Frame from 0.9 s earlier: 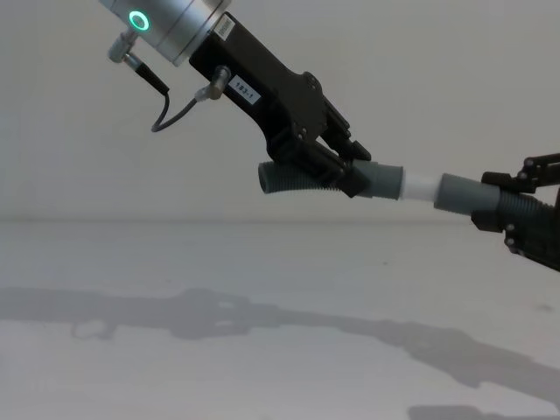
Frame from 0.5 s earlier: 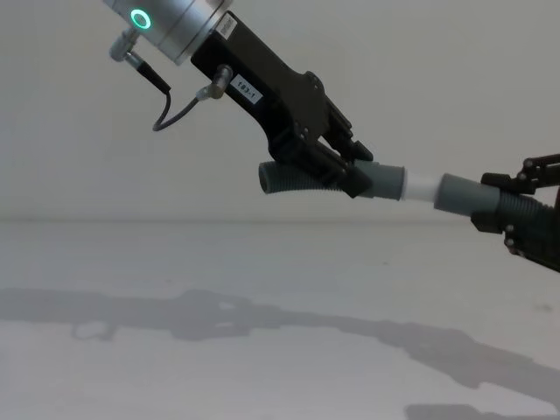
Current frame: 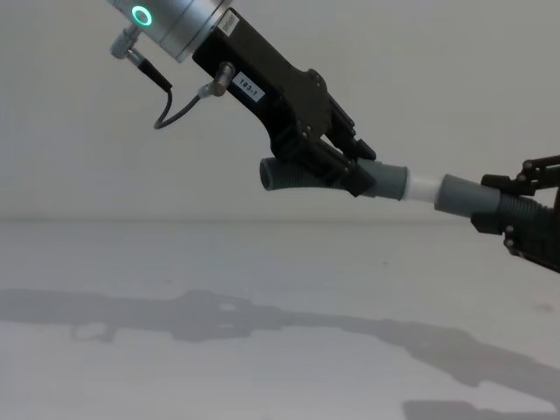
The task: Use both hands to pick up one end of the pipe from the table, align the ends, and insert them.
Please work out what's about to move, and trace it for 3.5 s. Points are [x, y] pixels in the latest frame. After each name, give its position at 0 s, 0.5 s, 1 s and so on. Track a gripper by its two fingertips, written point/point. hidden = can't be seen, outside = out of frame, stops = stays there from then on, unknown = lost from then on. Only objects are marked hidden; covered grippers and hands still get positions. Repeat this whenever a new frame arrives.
gray corrugated pipe: [503, 207] [501, 202] [496, 187] [496, 186] [497, 194] [496, 197] [495, 195] [494, 192]
robot's right gripper: [471, 218]/[479, 190] [469, 212]/[476, 184] [462, 193]/[471, 165] [462, 195]/[471, 165] [465, 211]/[472, 180] [460, 209]/[467, 178] [458, 205]/[465, 174] [458, 203]/[465, 173]

